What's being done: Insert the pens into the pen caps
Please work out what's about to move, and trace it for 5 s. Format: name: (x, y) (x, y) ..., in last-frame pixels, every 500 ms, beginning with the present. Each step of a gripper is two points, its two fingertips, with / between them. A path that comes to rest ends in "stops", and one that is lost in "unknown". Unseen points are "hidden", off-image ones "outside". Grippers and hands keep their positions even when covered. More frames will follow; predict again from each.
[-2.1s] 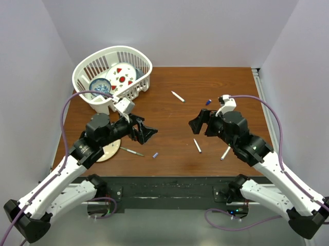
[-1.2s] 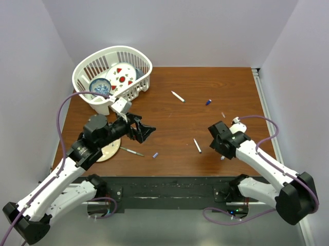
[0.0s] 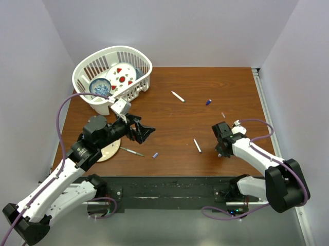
white pen with lavender end: (223, 150) (212, 136) (181, 134) (179, 136) (177, 138) (184, 137) (192, 137) (198, 138) (200, 139) (202, 140) (193, 142)
lavender pen cap: (155, 155) (155, 155) (155, 155) (155, 155) (155, 155) (155, 155) (155, 155) (155, 155) hidden (155, 155) (163, 146)
robot's left gripper: (141, 118)/(154, 127) (149, 126)/(160, 133) (166, 132)/(175, 135) (178, 132)/(181, 133) (181, 136)/(181, 136) (180, 139)/(180, 139) (176, 136)/(181, 141) (154, 141)/(161, 145) (152, 151)/(157, 155) (155, 153)/(157, 155) (168, 148)/(168, 148)
robot's right gripper: (222, 152)/(223, 152) (212, 142)/(213, 142) (182, 140)/(182, 140) (177, 141)/(177, 141) (173, 148)/(176, 147) (171, 149)/(171, 148) (177, 147)/(177, 146) (192, 143)/(192, 143) (194, 145)/(195, 145) (196, 146)/(197, 146) (191, 147)/(192, 147)

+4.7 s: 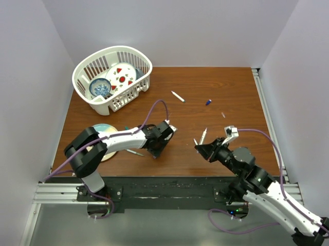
white pen with lavender end: (202, 140) (185, 145) (180, 146) (177, 146) (177, 146) (177, 146) (178, 147) (177, 148) (177, 148) (177, 145) (177, 140)
lavender pen cap: (156, 155) (170, 137) (174, 132) (177, 129) (178, 129) (179, 129) (178, 131) (178, 132) (177, 134) (177, 131) (178, 127)
robot's left gripper: (157, 154)/(157, 154) (171, 134)/(171, 134) (177, 127)/(177, 127) (177, 127)/(177, 127) (178, 127)/(178, 127) (179, 127)/(179, 127) (179, 127)/(179, 127) (178, 132)/(178, 132) (177, 132)/(177, 132) (175, 134)/(176, 135) (175, 140)/(176, 144)
robot's right gripper: (196, 146)/(197, 146) (181, 152)/(182, 152) (172, 154)/(173, 154) (172, 153)/(173, 153) (173, 153)/(173, 153) (173, 154)/(174, 153) (174, 154)/(174, 153) (174, 156)/(174, 155) (173, 156)/(174, 155) (172, 155)/(173, 154) (172, 148)/(173, 147)

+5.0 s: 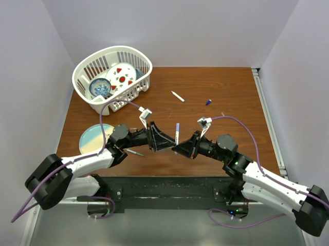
robot's left gripper: (174, 140)/(176, 144) (182, 138)/(182, 138) (183, 139)/(183, 139) (183, 137)/(183, 141) (188, 125)/(187, 134) (191, 127)/(191, 129) (188, 131)/(188, 132) (183, 127)/(183, 127) (183, 130)/(183, 130) (181, 125)/(181, 125) (182, 127)/(182, 127)
robot's right gripper: (172, 148)/(173, 147) (172, 148)/(172, 148) (169, 150)/(172, 146) (172, 147)/(172, 146) (171, 151)/(171, 149) (172, 152)/(172, 151) (172, 155)/(172, 153) (171, 150)/(171, 149) (174, 153)/(175, 152) (171, 148)/(172, 147) (170, 143)/(172, 139)

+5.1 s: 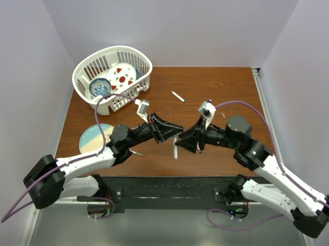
white pen with lavender end: (175, 147) (172, 146) (172, 147) (178, 149) (182, 149) stops
white pen with teal end: (178, 96) (178, 96) (178, 96) (178, 96) (178, 96) (178, 96) (178, 96) (178, 99) (178, 112) (178, 124) (171, 124)
robot's left gripper: (183, 128)/(183, 128) (177, 132)/(178, 132) (176, 133)/(176, 133) (169, 134)/(172, 134) (162, 130)/(171, 130) (135, 126)/(151, 127) (128, 128)/(145, 133) (125, 127)/(142, 133) (123, 127)/(140, 131) (142, 135)/(157, 137) (157, 119)/(171, 119)
robot's right gripper: (175, 144)/(178, 136) (188, 163)/(194, 148) (185, 160)/(193, 149) (184, 155)/(195, 147) (186, 144)/(201, 140) (184, 123)/(201, 118) (180, 101)/(189, 99) (180, 97)/(184, 96) (181, 100)/(183, 100) (179, 127)/(180, 127) (170, 125)/(171, 125)

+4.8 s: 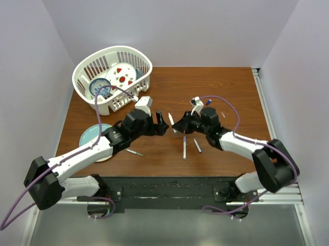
white pen with teal end: (172, 124) (168, 126) (167, 128) (168, 130) (168, 132) (169, 134) (174, 136) (175, 136) (175, 136) (177, 136) (184, 134)
robot's left gripper: (153, 125)/(167, 126) (160, 116)/(171, 116) (171, 115)/(172, 115) (175, 118)/(176, 118) (169, 114)/(179, 117) (133, 110)/(144, 106) (120, 125)/(126, 121) (122, 127)/(127, 123) (123, 129)/(127, 126) (124, 127)/(125, 127) (148, 112)/(149, 112)
robot's right gripper: (173, 126)/(174, 126) (169, 125)/(170, 125) (165, 131)/(167, 130) (163, 137)/(164, 135) (161, 138)/(161, 138) (166, 142)/(166, 141) (170, 143)/(171, 142) (171, 144)/(171, 143) (171, 144)/(172, 143) (173, 144)/(173, 143) (179, 140)/(179, 140)

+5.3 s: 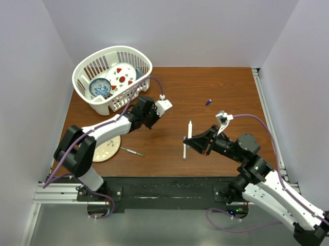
white pen with teal end: (190, 134) (195, 135) (197, 135) (198, 135) (201, 135) (205, 137) (206, 136) (206, 136) (207, 138) (210, 139) (211, 140)
robot's left gripper: (155, 120)/(156, 121) (159, 135)/(159, 136) (161, 139)/(160, 140) (161, 136)/(159, 140) (161, 127)/(159, 131) (143, 91)/(154, 105) (140, 103)/(156, 107) (144, 131)/(155, 130) (149, 138)/(158, 136) (150, 136)/(157, 135) (150, 138)/(152, 138)
robot's right gripper: (184, 140)/(185, 139) (189, 141)/(189, 140) (191, 140)/(192, 139) (191, 140)/(192, 139) (195, 141)/(196, 140) (199, 142)/(200, 141) (199, 141)/(200, 140) (199, 141)/(200, 140) (201, 143)/(202, 142) (202, 144)/(203, 143) (204, 145)/(204, 144)

